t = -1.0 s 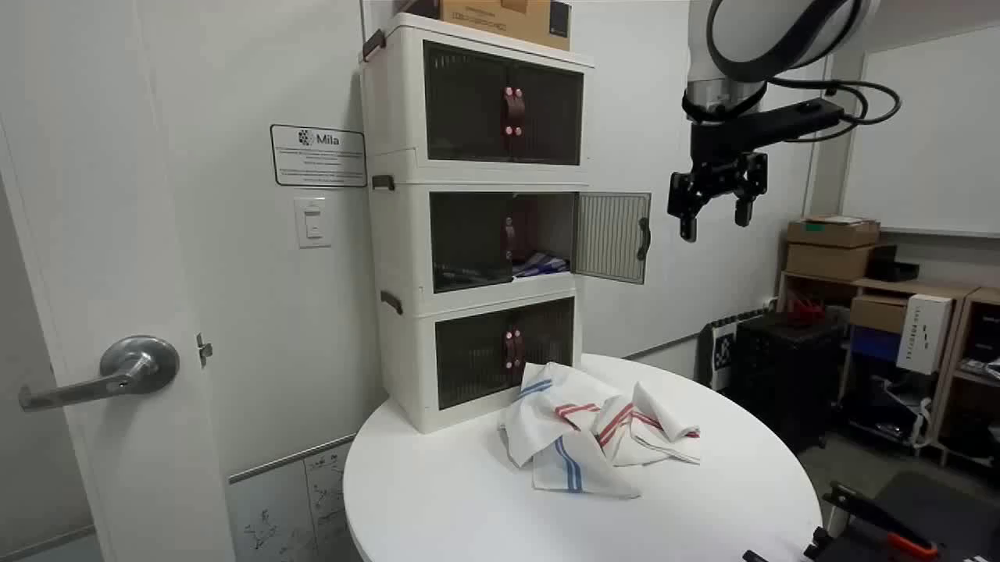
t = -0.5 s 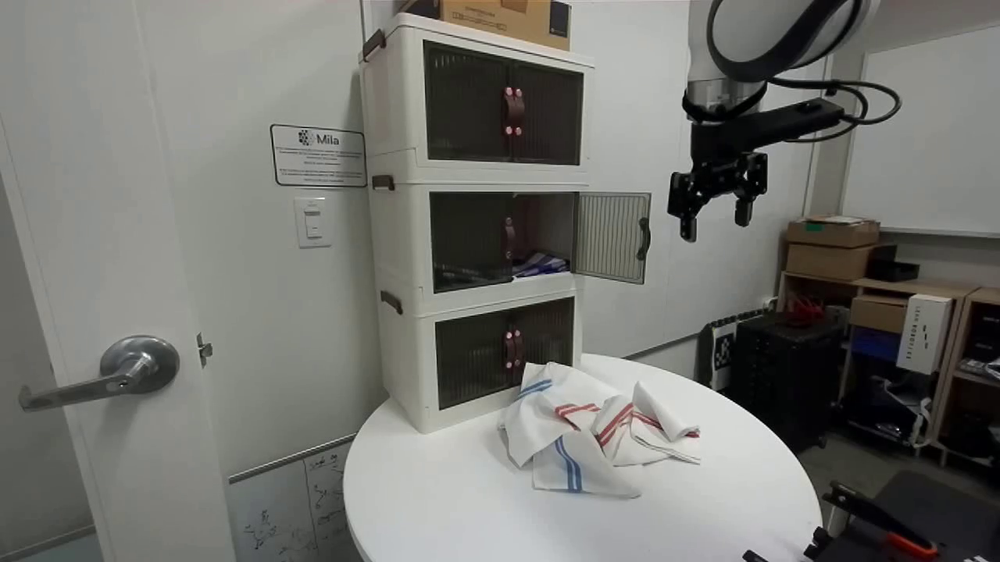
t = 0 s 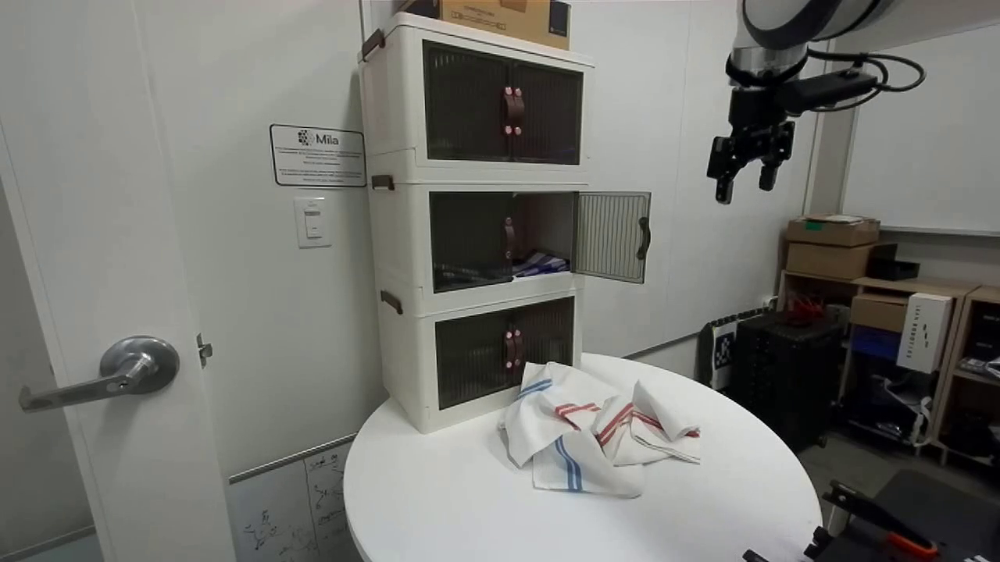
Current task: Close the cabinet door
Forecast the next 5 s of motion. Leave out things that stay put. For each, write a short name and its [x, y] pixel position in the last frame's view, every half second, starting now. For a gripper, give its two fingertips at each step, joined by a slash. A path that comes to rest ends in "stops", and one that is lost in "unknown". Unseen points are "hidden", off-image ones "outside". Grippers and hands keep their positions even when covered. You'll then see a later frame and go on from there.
smoky ribbed cabinet door: [611, 236] [611, 236] [611, 236] [611, 236] [611, 236] [610, 236] [605, 237] [595, 237] [586, 237] [576, 237] [567, 237]
gripper: [763, 190]/[723, 205] [729, 155]/[702, 166] [677, 160]/[656, 171] [663, 169]/[645, 182] [656, 188]/[641, 199] [653, 198]/[639, 209] [631, 201]/[618, 211] [616, 199]/[603, 208] [605, 203]/[595, 212] [583, 206]/[575, 214] [568, 201]/[557, 212]

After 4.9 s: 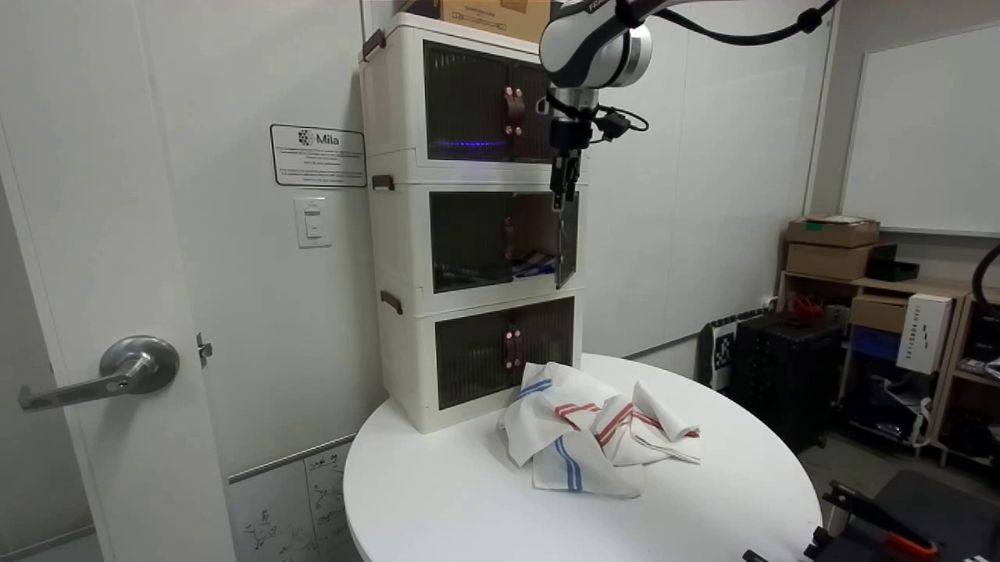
smoky ribbed cabinet door: [567, 237] [564, 237] [564, 237] [564, 237] [564, 237] [561, 237] [551, 236] stops
gripper: [570, 201]/[560, 212] [565, 207]/[553, 217] [585, 210]/[574, 218] [612, 196]/[603, 206] [592, 214]/[581, 226] [566, 216]/[551, 231] [548, 215]/[528, 229] [541, 223]/[516, 235] [536, 222]/[511, 233] [541, 222]/[517, 233] [618, 208]/[591, 224]

